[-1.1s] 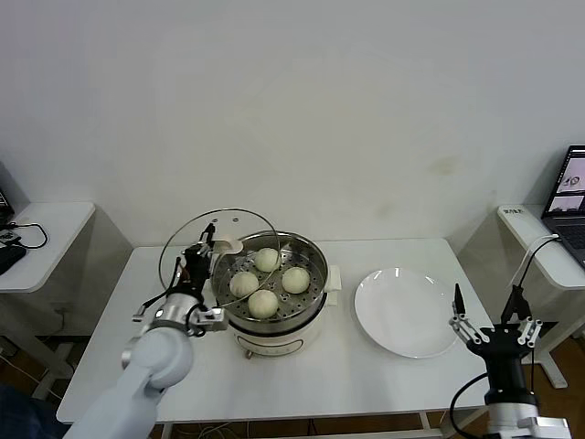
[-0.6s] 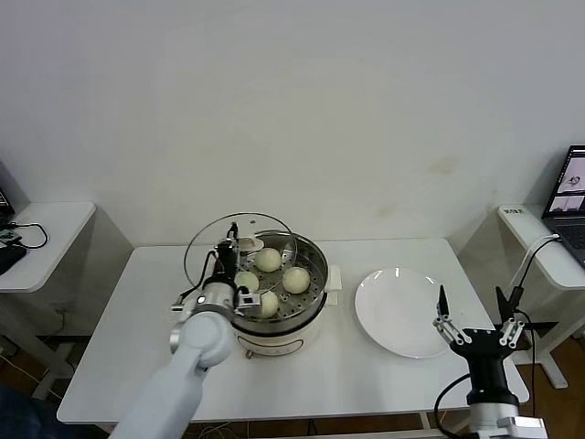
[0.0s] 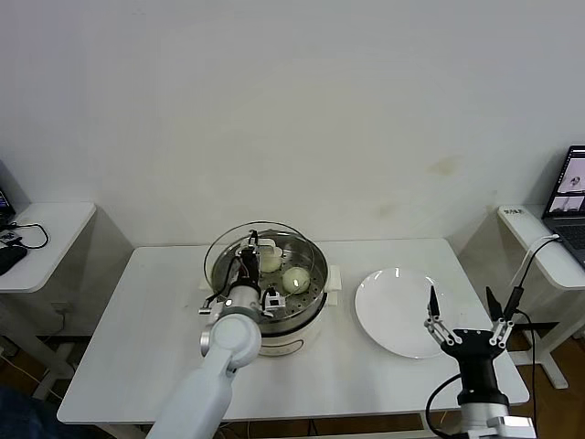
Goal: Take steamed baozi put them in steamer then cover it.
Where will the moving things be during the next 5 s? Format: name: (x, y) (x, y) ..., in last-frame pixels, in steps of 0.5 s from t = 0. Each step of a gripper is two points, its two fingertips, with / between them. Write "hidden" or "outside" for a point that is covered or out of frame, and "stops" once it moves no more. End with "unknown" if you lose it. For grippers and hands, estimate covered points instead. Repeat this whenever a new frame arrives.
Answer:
glass lid with white handle: (259, 262) (267, 267) (265, 269) (268, 273) stops
robot's left gripper: (256, 234)/(257, 236) (264, 236)/(264, 239) (263, 239)/(263, 242) (267, 243)/(268, 245) (266, 244)/(267, 246) (267, 242)/(267, 245) (270, 239)/(271, 245) (266, 233)/(271, 255) (254, 239)/(264, 266) (199, 249)/(238, 269) (129, 292)/(176, 291)
robot's right gripper: (490, 289)/(438, 286) (488, 290)/(437, 287) (484, 289)/(433, 286) (482, 289)/(431, 286) (479, 288)/(428, 286) (477, 287)/(426, 285) (475, 287)/(425, 285) (474, 287)/(423, 285) (476, 289)/(425, 287) (489, 295)/(438, 295) (482, 307)/(435, 307)

